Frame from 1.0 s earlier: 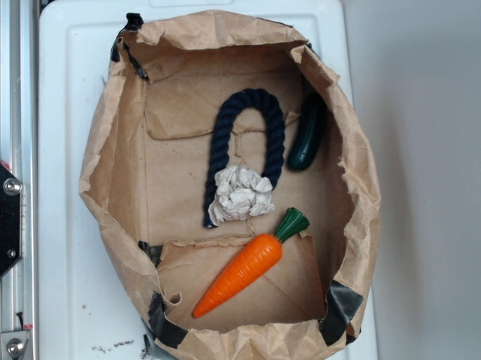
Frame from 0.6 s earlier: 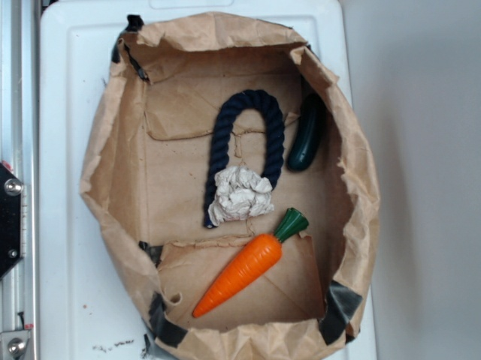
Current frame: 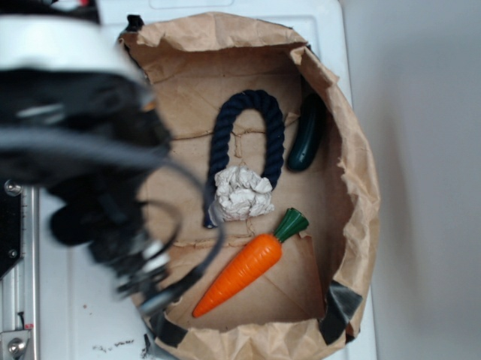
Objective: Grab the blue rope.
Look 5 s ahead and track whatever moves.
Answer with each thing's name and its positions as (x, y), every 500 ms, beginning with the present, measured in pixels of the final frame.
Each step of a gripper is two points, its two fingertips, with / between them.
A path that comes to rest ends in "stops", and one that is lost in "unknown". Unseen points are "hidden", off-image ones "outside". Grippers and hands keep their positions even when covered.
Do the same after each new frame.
black robot gripper: (56, 202)/(124, 251) (177, 132)/(236, 180) (216, 114)/(272, 164) (216, 113)/(272, 161) (216, 115)/(274, 163) (210, 117)/(265, 160) (203, 120)/(257, 157) (200, 123)/(254, 158) (197, 126)/(252, 158) (203, 131)/(246, 156) (212, 136)/(236, 151)

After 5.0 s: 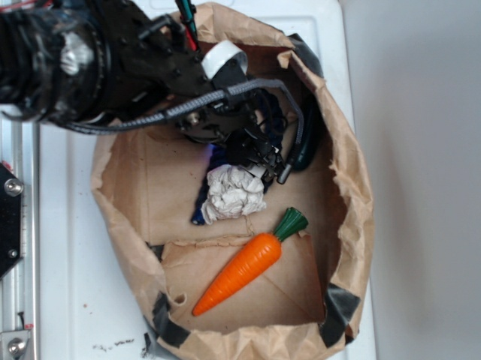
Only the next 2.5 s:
blue rope: (241, 149) (238, 149) (232, 151) (238, 143) (240, 138) (228, 146)
crumpled white paper: (233, 193) (224, 194) (217, 213) (208, 174) (216, 187) (216, 187)
black robot gripper: (212, 136)/(236, 151) (208, 136)/(229, 150) (203, 134)/(224, 148) (211, 119)/(233, 133) (210, 112)/(233, 128) (185, 132)/(204, 153)

